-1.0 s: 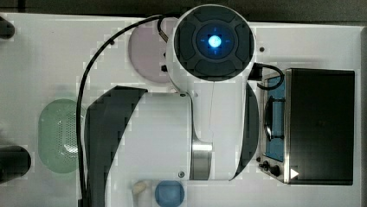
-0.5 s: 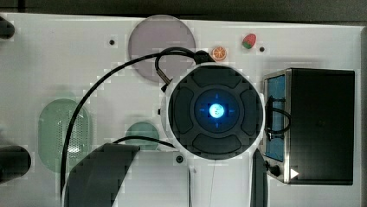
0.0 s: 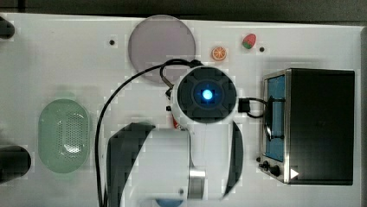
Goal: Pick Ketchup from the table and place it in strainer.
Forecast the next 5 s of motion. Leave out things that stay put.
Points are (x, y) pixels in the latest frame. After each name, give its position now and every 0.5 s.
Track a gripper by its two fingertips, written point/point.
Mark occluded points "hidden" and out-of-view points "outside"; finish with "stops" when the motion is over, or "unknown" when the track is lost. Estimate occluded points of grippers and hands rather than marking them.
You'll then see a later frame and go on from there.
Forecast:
red ketchup bottle: (179, 116) (179, 116) (179, 116) (179, 116) (180, 115) (180, 114) (179, 108) (151, 101) (95, 116) (53, 134) (62, 133)
gripper: (205, 125)/(179, 102) (204, 134)/(175, 129) (200, 120)/(173, 122) (198, 119)/(174, 124) (194, 124)/(172, 129) (191, 120)/(175, 124) (196, 125)/(177, 129) (162, 108)/(139, 112) (96, 132)/(73, 135) (53, 151)/(31, 151) (66, 148)/(41, 146)

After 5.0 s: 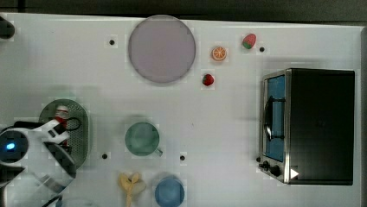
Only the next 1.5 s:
gripper: (64, 149)/(40, 148) (83, 142)/(56, 136) (82, 139)/(50, 122) (147, 122)/(118, 94)

